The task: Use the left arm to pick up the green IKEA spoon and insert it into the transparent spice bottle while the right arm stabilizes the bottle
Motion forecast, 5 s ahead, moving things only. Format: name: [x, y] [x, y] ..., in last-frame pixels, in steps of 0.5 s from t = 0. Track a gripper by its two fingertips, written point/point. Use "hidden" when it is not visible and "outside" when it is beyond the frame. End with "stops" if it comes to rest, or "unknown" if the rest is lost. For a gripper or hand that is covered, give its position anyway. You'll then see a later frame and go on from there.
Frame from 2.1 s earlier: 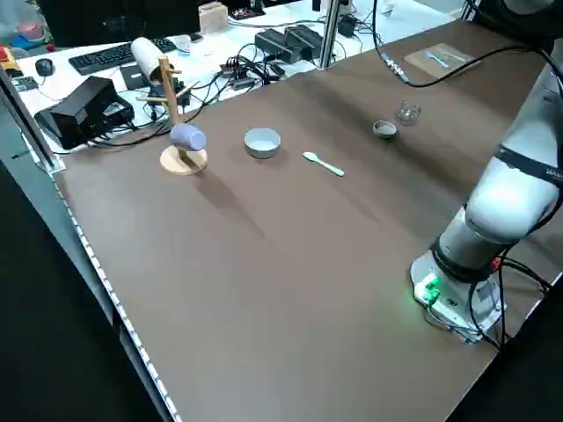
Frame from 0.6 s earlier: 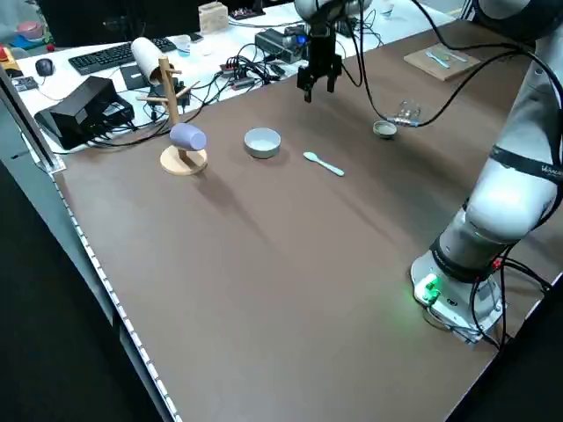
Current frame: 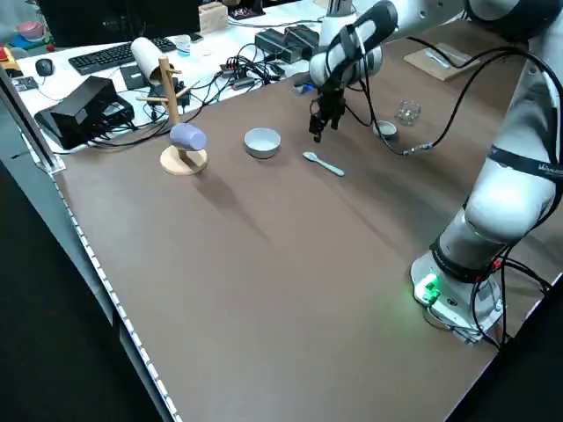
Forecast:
light green plastic spoon: [323, 164] [323, 164] [323, 164] [323, 164] [323, 164] [323, 164] [323, 154] [323, 143] [323, 131] [344, 109] [364, 88]
left gripper: [317, 142]/[334, 129] [324, 159]/[338, 147] [327, 166]/[339, 156] [327, 170]/[338, 160] [328, 170]/[336, 162] [328, 170]/[333, 165] [328, 160]/[333, 156] [328, 148]/[333, 144] [328, 136]/[333, 133] [349, 113]/[352, 110] [371, 90]/[371, 86]
right gripper: outside outside outside [435, 69]/[457, 76] [429, 81]/[452, 88] [421, 99]/[443, 106] [414, 104]/[435, 112] [407, 106]/[427, 114] [400, 107]/[420, 117] stops

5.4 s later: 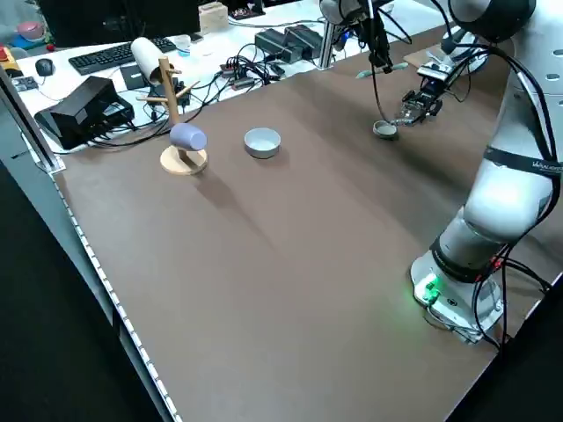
light green plastic spoon: [381, 70] [384, 66] [394, 60] [402, 57] [408, 55] [411, 65] [412, 74] [413, 81] [414, 89] [415, 95] [415, 100]
left gripper: [388, 72]/[386, 68] [390, 68]/[389, 64] [399, 62]/[397, 57] [407, 57]/[404, 53] [414, 53]/[410, 50] [416, 63]/[412, 59] [418, 72]/[413, 68] [418, 79]/[414, 75] [419, 86]/[415, 82] [420, 92]/[415, 88] [422, 97]/[416, 93]

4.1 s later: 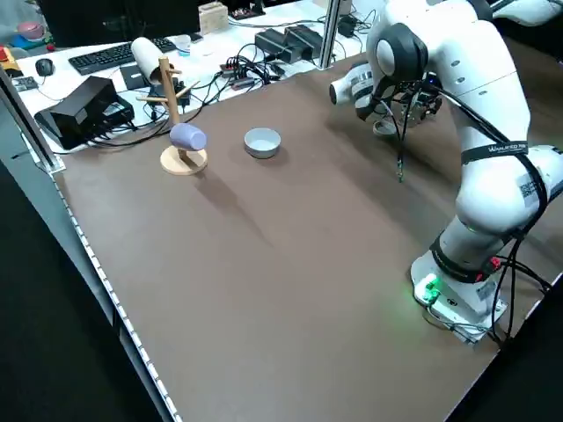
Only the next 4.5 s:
light green plastic spoon: [414, 91] [415, 96] [415, 102] [415, 105] stops
left gripper: [420, 88]/[415, 84] [421, 93]/[416, 90] [422, 99]/[416, 95] [424, 101]/[413, 94] [417, 97]/[403, 86] [394, 88]/[387, 76] [371, 79]/[371, 66] [354, 66]/[361, 54] [343, 49]/[357, 41] [332, 32]/[353, 27]
right gripper: [401, 109]/[418, 118] [401, 109]/[418, 118] [401, 109]/[418, 118] [400, 109]/[419, 118] [402, 104]/[423, 114] [408, 94]/[429, 101] [414, 84]/[436, 89] [417, 79]/[439, 83] outside outside

